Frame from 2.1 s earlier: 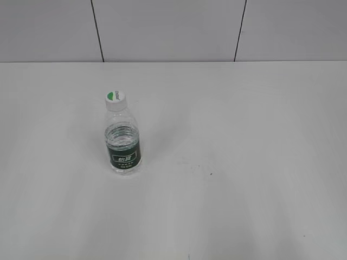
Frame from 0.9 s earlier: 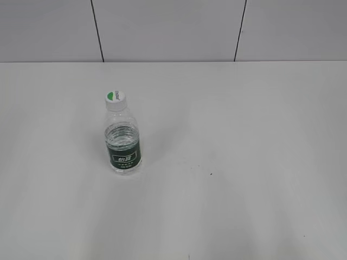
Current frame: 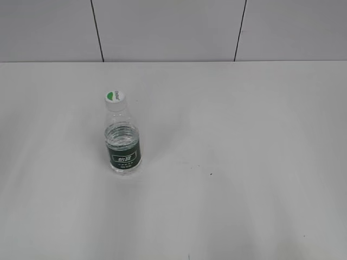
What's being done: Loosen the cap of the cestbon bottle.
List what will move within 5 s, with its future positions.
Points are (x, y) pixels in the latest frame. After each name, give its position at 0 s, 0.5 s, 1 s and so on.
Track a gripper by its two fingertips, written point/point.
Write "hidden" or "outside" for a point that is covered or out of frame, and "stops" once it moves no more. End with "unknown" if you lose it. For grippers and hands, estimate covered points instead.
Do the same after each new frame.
clear water bottle with green label and white cap: (121, 135) (121, 135) (121, 135) (121, 135) (121, 135) (122, 135) (122, 135) (122, 131) (122, 128) (124, 128) (125, 130)
robot's left gripper: outside outside (49, 98)/(67, 107) (83, 137)/(96, 151) (102, 135)/(110, 151) (111, 138)/(117, 155) (116, 135)/(122, 151) (119, 141)/(124, 157) (117, 135)/(123, 150) (114, 131)/(124, 147) (128, 134)/(137, 151)

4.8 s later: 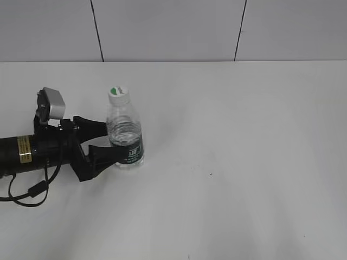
clear water bottle with green label and white cap: (124, 129) (127, 130) (128, 132) (129, 134) (129, 134) (129, 134) (129, 134) (129, 132) (130, 129) (170, 122) (179, 127)
robot's left gripper: (118, 131)/(127, 148) (135, 131)/(144, 150) (137, 135)/(144, 152) (139, 143)/(146, 160) (140, 143)/(145, 157) (140, 144)/(145, 158) (140, 144)/(145, 158) (139, 141)/(145, 155) (141, 138)/(147, 152) (181, 131)/(186, 147) (188, 136)/(194, 151)

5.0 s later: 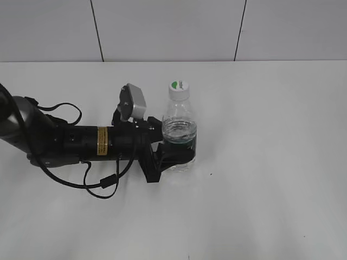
clear water bottle with green label and white cap: (179, 127) (179, 133) (179, 134) stops
robot's left gripper: (188, 138)/(194, 152) (187, 143)/(193, 157) stops

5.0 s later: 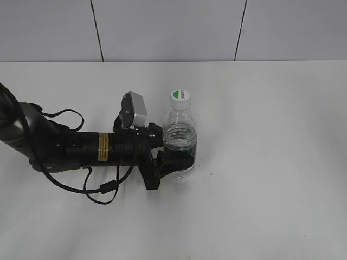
robot's right gripper: outside (332, 51)/outside (256, 56)/(284, 59) (204, 62)/(231, 65) (178, 76)/(206, 80) (175, 78)/(202, 81) (168, 91)/(195, 90) (166, 102)/(189, 100) (172, 105)/(189, 103) (173, 105)/(190, 103) (179, 108)/(189, 98)

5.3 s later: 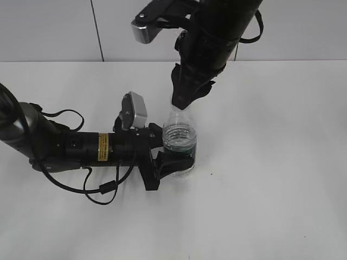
robot's right gripper: (179, 106)/(185, 93) (182, 103)/(184, 89) (184, 104)/(185, 90) (185, 108)/(186, 89) (177, 99)/(188, 83) (175, 93)/(198, 88) (172, 91)/(198, 91) (165, 99)/(190, 100) (168, 105)/(193, 106) (166, 102)/(191, 103) (170, 102)/(188, 102)

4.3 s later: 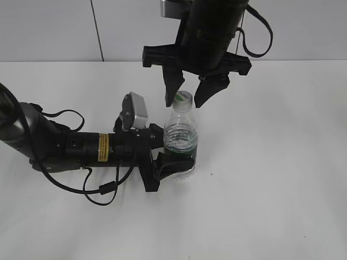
robot's right gripper: (168, 104)/(192, 105) (167, 102)/(190, 103) (174, 102)/(192, 101) (178, 103)/(189, 94) (178, 103)/(184, 91) (180, 103)/(180, 89) (180, 103)/(180, 89) (180, 103)/(180, 89) (181, 105)/(180, 87) (177, 103)/(180, 82) (174, 101)/(186, 84)

